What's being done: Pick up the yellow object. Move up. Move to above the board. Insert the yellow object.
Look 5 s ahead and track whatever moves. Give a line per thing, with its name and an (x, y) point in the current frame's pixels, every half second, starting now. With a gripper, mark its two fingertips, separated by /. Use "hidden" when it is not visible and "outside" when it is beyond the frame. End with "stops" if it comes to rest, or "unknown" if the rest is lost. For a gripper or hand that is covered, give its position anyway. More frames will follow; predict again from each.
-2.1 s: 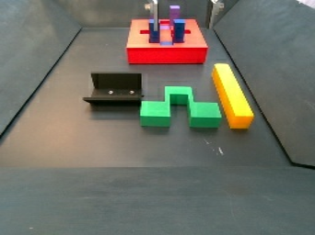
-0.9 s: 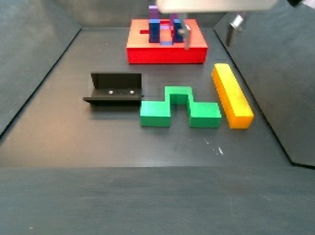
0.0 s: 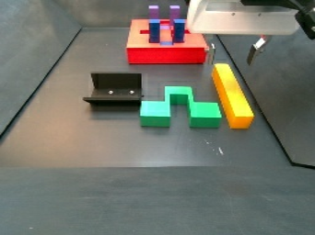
yellow rectangular bar: (232, 95) (232, 95) (232, 95) (232, 95) (232, 95) (232, 95) (234, 95) (234, 96) (235, 93) (237, 90) (251, 56)
gripper: (209, 62)/(246, 63) (214, 66)/(251, 67) (214, 73)/(251, 73) (214, 81)/(250, 80) (214, 84)/(249, 83) (213, 90)/(247, 89) (222, 94)/(237, 93) (221, 94)/(236, 93) (221, 93)/(237, 92) (223, 94)/(238, 94) (228, 72)/(245, 72)

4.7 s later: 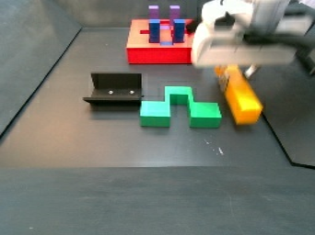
yellow rectangular bar: (237, 89) (260, 34) hidden hidden hidden hidden hidden hidden hidden hidden (166, 0)
gripper: (224, 86)/(240, 85) (239, 44)/(258, 43) outside outside outside outside outside outside outside outside outside

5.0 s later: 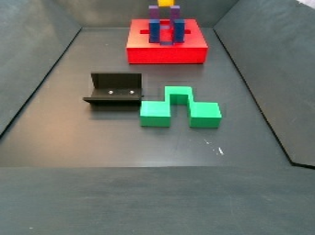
yellow rectangular bar: (166, 0) (166, 2) (167, 6) stops
gripper: outside (157, 3)/(170, 2) (158, 6)/(170, 5) (159, 10)/(171, 9) stops

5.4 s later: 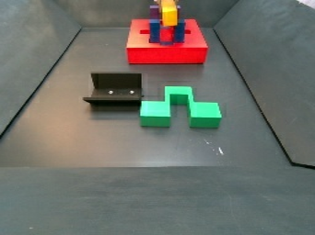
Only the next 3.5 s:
yellow rectangular bar: (169, 9) (168, 10) (166, 10) (166, 16) (165, 22) (165, 27) stops
gripper: (161, 10)/(173, 9) (160, 11)/(171, 9) (158, 12)/(170, 10) (159, 17)/(171, 16) (159, 22)/(170, 21) (158, 28)/(169, 27) stops

